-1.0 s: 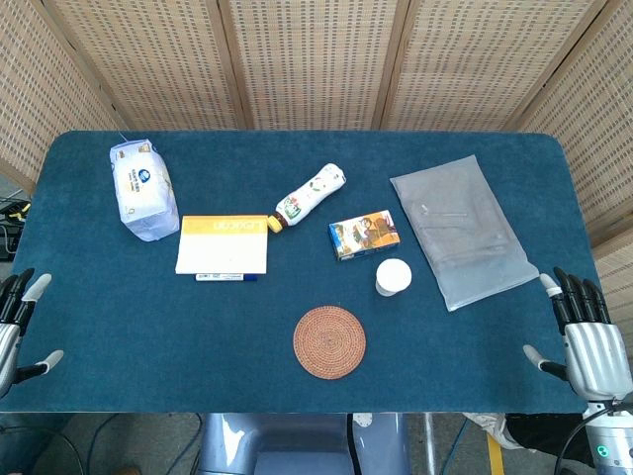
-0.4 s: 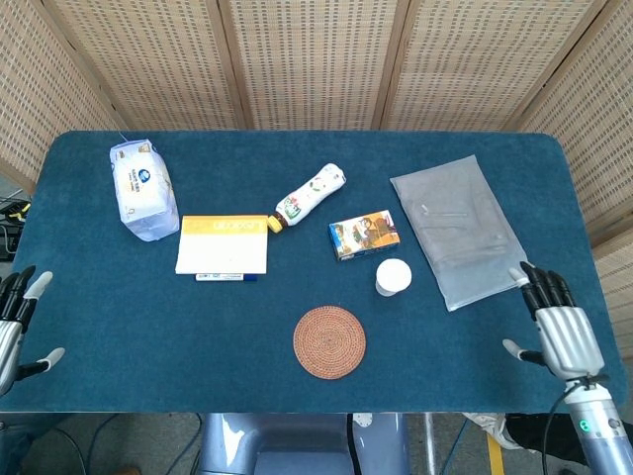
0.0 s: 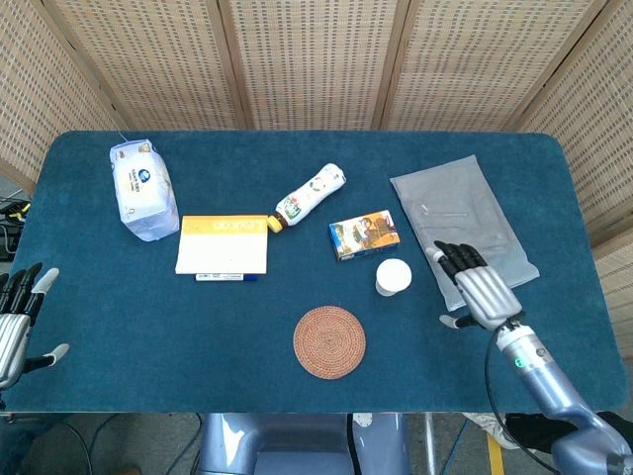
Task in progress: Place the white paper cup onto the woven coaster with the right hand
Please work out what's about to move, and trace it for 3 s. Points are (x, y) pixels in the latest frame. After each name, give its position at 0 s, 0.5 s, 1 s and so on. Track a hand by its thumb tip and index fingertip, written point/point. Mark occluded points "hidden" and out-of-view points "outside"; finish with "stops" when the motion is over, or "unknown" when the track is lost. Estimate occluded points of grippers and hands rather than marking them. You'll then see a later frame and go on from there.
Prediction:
white paper cup: (393, 277) (393, 277) (391, 280) (365, 307) (334, 339) (331, 340) (324, 337)
right robot hand: (441, 318)/(427, 249) (400, 306)/(382, 249) (393, 299)/(381, 256) (371, 324)/(352, 284) (342, 354)/(315, 319) (338, 355)/(313, 320) (341, 357)/(294, 305)

